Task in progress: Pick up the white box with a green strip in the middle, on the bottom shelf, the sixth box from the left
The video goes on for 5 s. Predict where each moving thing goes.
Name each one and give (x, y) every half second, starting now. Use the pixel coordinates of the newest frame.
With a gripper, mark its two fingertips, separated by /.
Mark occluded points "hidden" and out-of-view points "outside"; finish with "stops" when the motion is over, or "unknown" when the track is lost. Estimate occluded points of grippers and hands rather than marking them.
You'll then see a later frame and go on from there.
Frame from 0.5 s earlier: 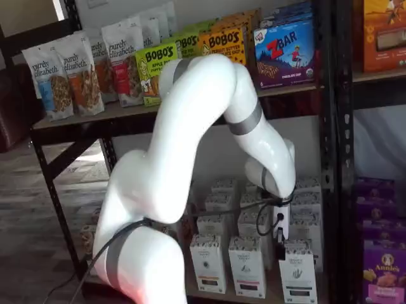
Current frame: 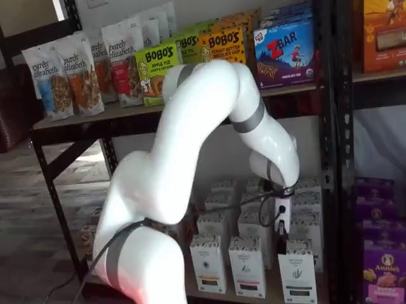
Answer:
white box with green strip: (298, 272) (298, 272) (298, 272) (298, 272) (298, 272) (298, 273) (298, 274) (294, 276) (288, 277) (277, 271) (266, 261)
gripper: (281, 250)/(282, 230) (285, 251)/(286, 232) (289, 252)/(290, 233) (290, 261)/(290, 242) (290, 265)/(290, 246) (289, 265)/(289, 250) (289, 265)/(289, 252) (287, 266)/(287, 253) (280, 267)/(281, 254) (268, 261)/(269, 247) (254, 250)/(256, 235)

